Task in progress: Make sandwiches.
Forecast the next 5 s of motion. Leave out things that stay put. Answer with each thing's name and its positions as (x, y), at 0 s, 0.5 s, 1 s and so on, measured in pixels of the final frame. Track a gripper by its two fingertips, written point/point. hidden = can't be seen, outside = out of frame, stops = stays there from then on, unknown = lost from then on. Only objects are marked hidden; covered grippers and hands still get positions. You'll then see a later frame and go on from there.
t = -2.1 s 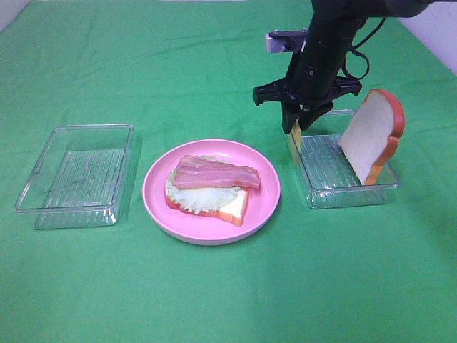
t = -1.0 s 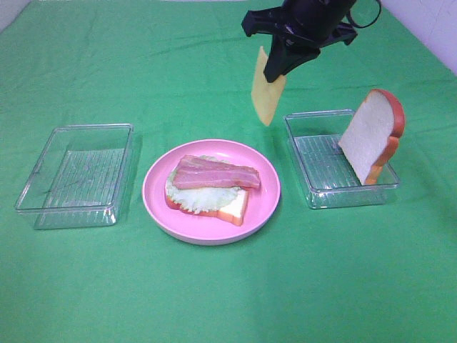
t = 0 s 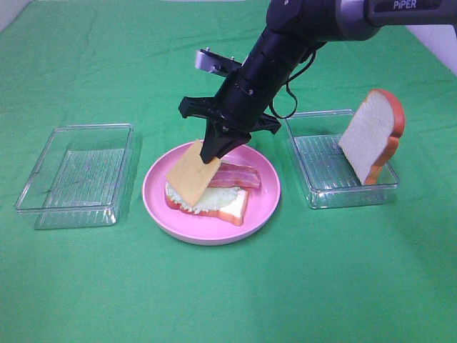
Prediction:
white bread slice: (373, 136) (373, 136) (373, 136) (373, 136) (372, 136) (367, 120) (338, 68) (250, 100) (181, 140) (189, 165) (197, 187)
black robot gripper: (206, 162)/(214, 157) (234, 149)/(273, 142) (305, 76)/(356, 60) (332, 102)/(381, 92) (358, 124)/(401, 118) (373, 106)/(394, 99) (353, 52)/(375, 48) (268, 88)/(287, 90) (199, 129)/(219, 138) (199, 149)/(233, 164) (225, 160)/(274, 170)

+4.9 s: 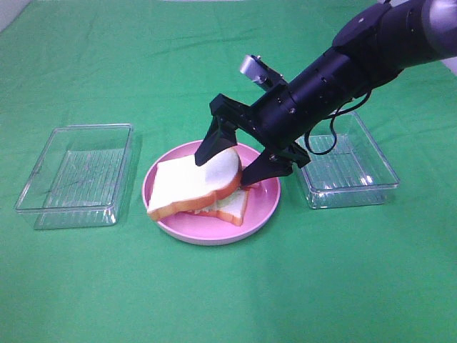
black robot gripper: (199, 164)/(243, 184) (289, 143)/(322, 147) (373, 119)/(378, 119) outside outside outside outside outside outside outside outside

